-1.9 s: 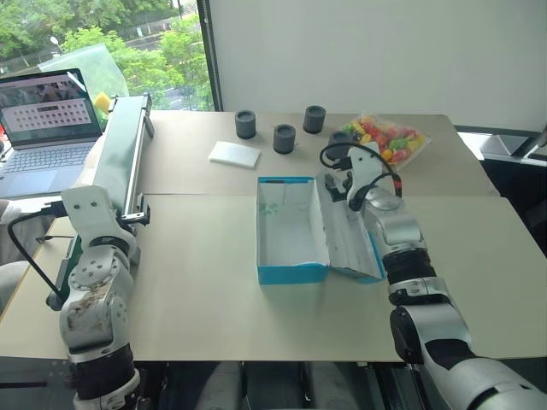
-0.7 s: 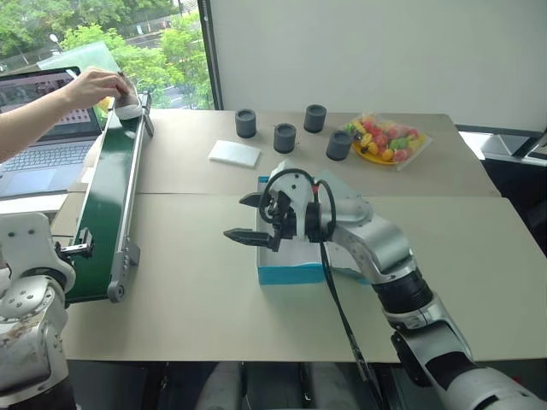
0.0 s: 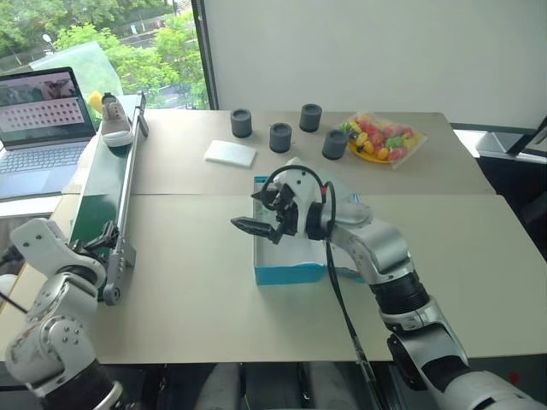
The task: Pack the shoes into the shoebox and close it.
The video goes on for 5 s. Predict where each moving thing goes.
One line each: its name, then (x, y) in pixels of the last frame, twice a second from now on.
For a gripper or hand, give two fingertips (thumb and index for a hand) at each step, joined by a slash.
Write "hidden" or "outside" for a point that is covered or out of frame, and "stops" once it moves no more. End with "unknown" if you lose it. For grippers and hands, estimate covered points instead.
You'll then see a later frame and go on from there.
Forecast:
grey sneaker with white sole: (115, 121) (112, 140) (107, 163) (99, 191) (98, 212) (122, 194) (147, 175) (232, 176) (239, 173) (241, 168) (279, 165)
left gripper: (62, 225)/(111, 221) (47, 226)/(104, 224) (50, 232)/(104, 229) (63, 238)/(119, 240) (69, 238)/(121, 240) (96, 225)/(143, 227) (123, 213)/(164, 214) (206, 211)/(240, 216) (212, 209)/(246, 214) (209, 206)/(248, 214) (214, 217)/(248, 239)
right gripper: (230, 220)/(250, 196) (232, 220)/(251, 196) (233, 230)/(250, 204) (233, 260)/(242, 225) (231, 254)/(241, 222) (230, 221)/(238, 206) (229, 189)/(236, 190) (226, 182)/(237, 193) (236, 178)/(244, 186) (238, 174)/(245, 182) (278, 171)/(283, 177)

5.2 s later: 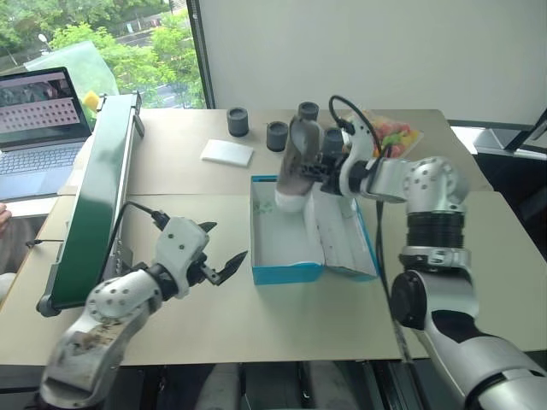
grey sneaker with white sole: (298, 164) (295, 216) (296, 221) stops
grey sneaker with white sole: hidden hidden hidden hidden hidden hidden (113, 113) (107, 132) (101, 153) (95, 174) (89, 200)
left gripper: (217, 223)/(248, 251) (217, 221)/(243, 253) (221, 222)/(247, 256) (196, 210)/(228, 237) (122, 198)/(167, 208) (68, 214)/(121, 215) (62, 226)/(117, 226) (59, 233)/(115, 233) (62, 238)/(116, 239) (64, 243)/(118, 246) (61, 248)/(112, 252)
right gripper: (299, 169)/(303, 175) (289, 214)/(294, 220) (289, 216)/(296, 223) (272, 189)/(281, 196) (256, 183)/(266, 176) (243, 234)/(256, 204) (237, 247)/(250, 213) stops
human hand on the left: (4, 205)/(11, 214) (3, 206)/(9, 214) outside outside outside (51, 146)/(54, 133) (120, 110)/(126, 96) outside outside outside outside

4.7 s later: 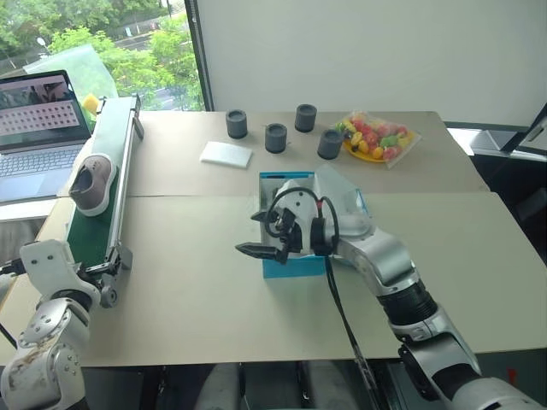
grey sneaker with white sole: (93, 184) (86, 211) (79, 237) (84, 197) (168, 165) (222, 166) (234, 173) (238, 173) (239, 172) (260, 151) (279, 171)
left gripper: (65, 244)/(118, 247) (58, 250)/(108, 255) (50, 256)/(98, 262) (59, 220)/(105, 223) (141, 189)/(184, 193) (193, 187)/(233, 192) (205, 193)/(244, 200) (209, 196)/(249, 202) (211, 196)/(251, 203) (214, 210)/(250, 225) (213, 227)/(244, 252)
right gripper: (235, 247)/(250, 217) (235, 245)/(251, 216) (235, 243)/(252, 215) (233, 218)/(253, 202) (233, 189)/(252, 195) (236, 178)/(254, 195) (242, 152)/(253, 174) (244, 151)/(252, 169) (247, 159)/(253, 168) (267, 138)/(273, 147) (282, 156)/(289, 162)

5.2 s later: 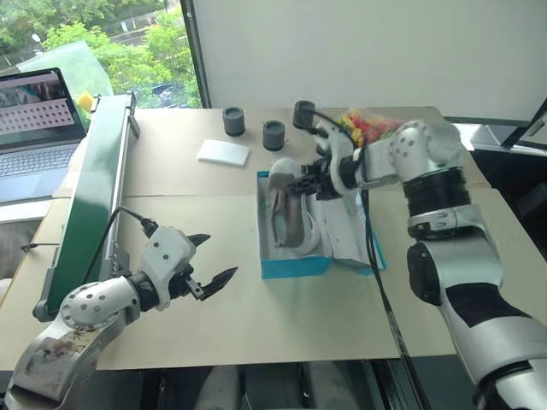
grey sneaker with white sole: (297, 220) (293, 222) (292, 222) (294, 221) (295, 220) (295, 220) (289, 225) (282, 223) (275, 221) (277, 217) hidden
grey sneaker with white sole: (286, 203) (276, 225) (275, 230) (276, 230) (278, 230) (278, 230) (272, 233) (265, 232) (259, 232) (262, 229) hidden
blue shoebox with hinged lid: (316, 223) (312, 224) (311, 224) (313, 224) (315, 224) (315, 224) (307, 227) (304, 223) (301, 219) (292, 209) (275, 219)
left gripper: (211, 236)/(238, 266) (208, 232)/(236, 262) (213, 230)/(241, 261) (221, 227)/(247, 259) (226, 224)/(250, 259) (210, 225)/(224, 262) (217, 235)/(227, 272) (217, 235)/(228, 272) (216, 236)/(228, 272) (215, 239)/(229, 275) (209, 240)/(227, 275)
right gripper: (286, 187)/(293, 190) (271, 211)/(281, 213) (284, 242)/(294, 242) (312, 286)/(320, 282) (324, 313)/(331, 307) (345, 283)/(351, 282) (345, 269)/(350, 266) (343, 258)/(350, 254) (341, 247)/(349, 243) (314, 210)/(322, 206) (257, 188)/(263, 186)

